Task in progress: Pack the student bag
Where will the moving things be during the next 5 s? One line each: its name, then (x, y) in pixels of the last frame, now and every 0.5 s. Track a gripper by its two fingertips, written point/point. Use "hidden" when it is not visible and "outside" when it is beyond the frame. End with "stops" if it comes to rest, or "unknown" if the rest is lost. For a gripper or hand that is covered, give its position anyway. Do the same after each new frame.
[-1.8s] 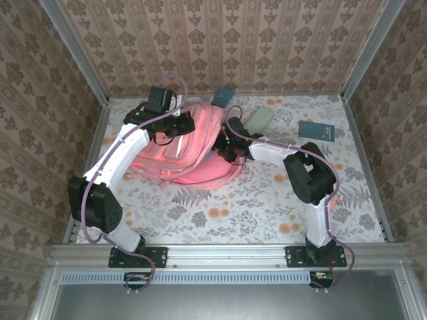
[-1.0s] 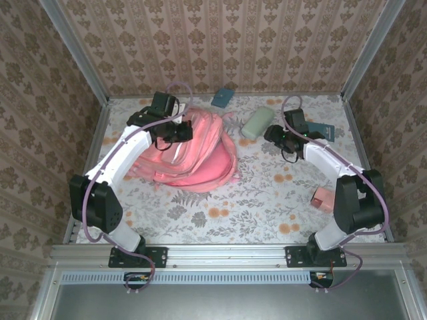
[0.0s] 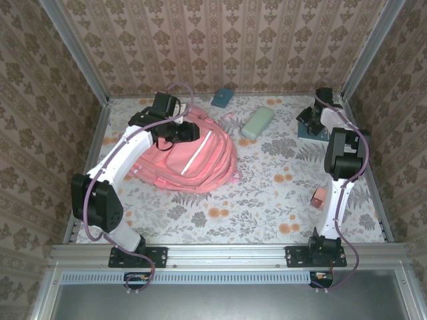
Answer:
dark blue book: (316, 131) (290, 148) (275, 159) (275, 159) (272, 162) (266, 166) (264, 167) (265, 165) (265, 163) (259, 151) (252, 135)
robot's left gripper: (188, 136)/(197, 135) (193, 136)/(203, 134) (224, 152)/(233, 150) (243, 166)/(252, 163) (247, 165)/(256, 162) (245, 167)/(255, 164) (245, 168)/(254, 166) (250, 162)/(256, 158) (260, 161)/(264, 157) (254, 149)/(256, 148) (247, 134)/(248, 132)
robot's right gripper: (300, 121)/(309, 129) (272, 141)/(281, 149) (265, 147)/(276, 155) (283, 147)/(295, 153) (279, 155)/(289, 160) (273, 161)/(282, 165) (273, 163)/(281, 168) (276, 162)/(285, 167) (272, 160)/(280, 166) (274, 147)/(283, 157) (266, 133)/(270, 143)

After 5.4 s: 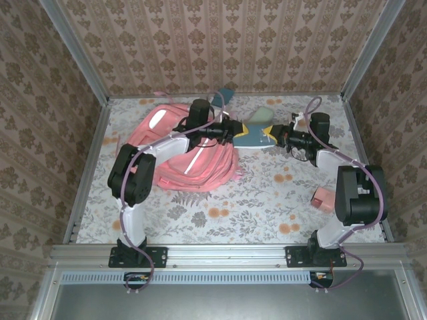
dark blue book: (254, 135) (256, 142) (264, 143) (262, 147) (236, 148) (206, 151) hidden (181, 164) (181, 164) (181, 166) (180, 167)
robot's left gripper: (247, 134)/(248, 132) (221, 140)/(229, 138) (207, 152)/(217, 157) (208, 156)/(208, 156) (188, 128)/(189, 128) (189, 123)/(189, 123) (190, 123)/(190, 123) (190, 124)/(190, 124) (190, 126)/(190, 126) (192, 133)/(192, 133) (193, 135)/(193, 135)
robot's right gripper: (264, 133)/(264, 134) (268, 136)/(268, 137) (277, 138)/(277, 139) (276, 141)/(276, 142) (250, 143)/(251, 145) (210, 140)/(211, 141) (182, 156)/(184, 158) (189, 158)/(196, 164) (217, 149)/(224, 154) (245, 127)/(261, 135) (245, 129)/(265, 137)

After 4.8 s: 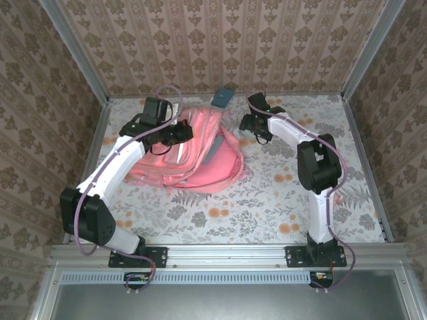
pale green pencil case: hidden hidden hidden hidden (237, 144) (221, 156) (214, 158) (213, 157) (214, 157) (212, 160) (209, 164)
robot's left gripper: (192, 134)/(192, 134) (194, 135)/(194, 135) (194, 135)/(194, 135) (194, 135)/(194, 135) (193, 134)/(194, 134) (194, 132)/(194, 132) (196, 133)/(196, 133) (196, 134)/(196, 134) (194, 134)/(194, 134) (190, 138)/(190, 138) (187, 141)/(187, 141)
robot's right gripper: (247, 127)/(264, 134) (243, 125)/(262, 135) (242, 127)/(258, 135) (249, 134)/(264, 139) (239, 148)/(253, 151) (216, 165)/(229, 172) (198, 161)/(210, 168) (204, 161)/(223, 167) (232, 139)/(243, 144) (230, 129)/(233, 130) (225, 110)/(225, 110)

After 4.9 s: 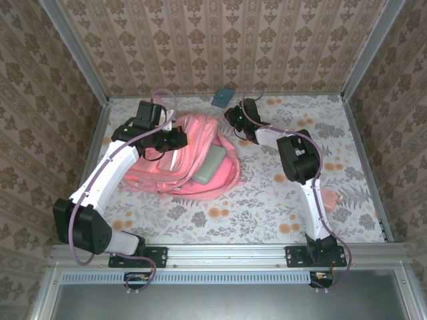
small teal wallet: (223, 97) (223, 97) (223, 97) (236, 113) (257, 149) (266, 161) (266, 161) (266, 161) (250, 161) (223, 161) (205, 159)
robot's right gripper: (226, 113)/(227, 113) (220, 98)/(220, 98) (227, 103)/(227, 103) (239, 118)/(240, 119) (262, 154)/(262, 154) (265, 160)/(282, 166) (259, 167)/(281, 167) (257, 166)/(276, 165) (255, 166)/(270, 165) (220, 167)/(234, 167) (186, 165)/(200, 166)

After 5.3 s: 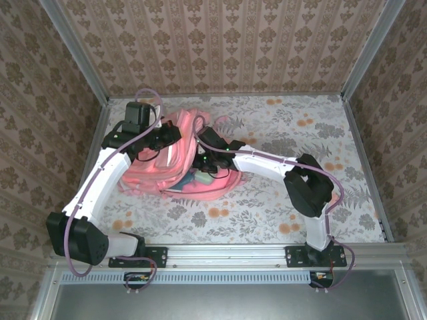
pink pencil sharpener: (325, 199) (325, 199) (325, 199) (325, 200) (319, 196) (310, 189) (310, 189) (310, 188) (298, 180) (264, 162) hidden
robot's left gripper: (181, 134)/(181, 134) (182, 136)/(182, 136) (185, 141)/(185, 141) (186, 141)/(186, 141) (189, 142)/(189, 142) (189, 142)/(189, 142) (189, 142)/(189, 142) (189, 143)/(189, 143) (189, 143)/(189, 143) (183, 137)/(183, 136) (180, 133)/(180, 133)
robot's right gripper: (178, 166)/(199, 168) (205, 151)/(226, 154) (280, 152)/(301, 164) (313, 175)/(333, 192) (311, 185)/(332, 201) (297, 176)/(319, 188) (300, 180)/(323, 192) (299, 186)/(322, 195) (293, 180)/(312, 186) (242, 161)/(262, 162) (200, 156)/(218, 155)

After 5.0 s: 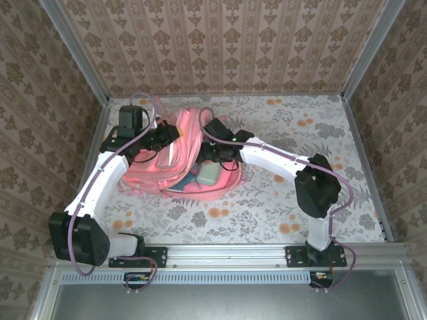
pink backpack: (179, 155) (179, 155) (180, 156) (180, 158) (181, 157) (181, 157) (183, 153) (184, 149) (187, 146) stops
pale green pencil case: (211, 165) (212, 165) (214, 166) (218, 169) (219, 169) (220, 168) (222, 160) (225, 153) hidden (225, 150) (225, 150)
robot's left gripper: (180, 133)/(180, 133) (180, 133)/(180, 133) (184, 140)/(190, 137) (157, 158)/(169, 150) (145, 194)/(153, 184) (152, 190)/(157, 183) (152, 193)/(157, 183) (161, 192)/(165, 183) (166, 181)/(166, 181) stops
robot's right gripper: (199, 155)/(218, 155) (186, 150)/(208, 152) (218, 149)/(241, 153) (226, 167)/(249, 170) (212, 177)/(233, 176) (212, 168)/(218, 168) (221, 154)/(224, 154) (218, 154)/(230, 154) (206, 181)/(221, 177) (182, 201)/(193, 194) (180, 195)/(188, 190)

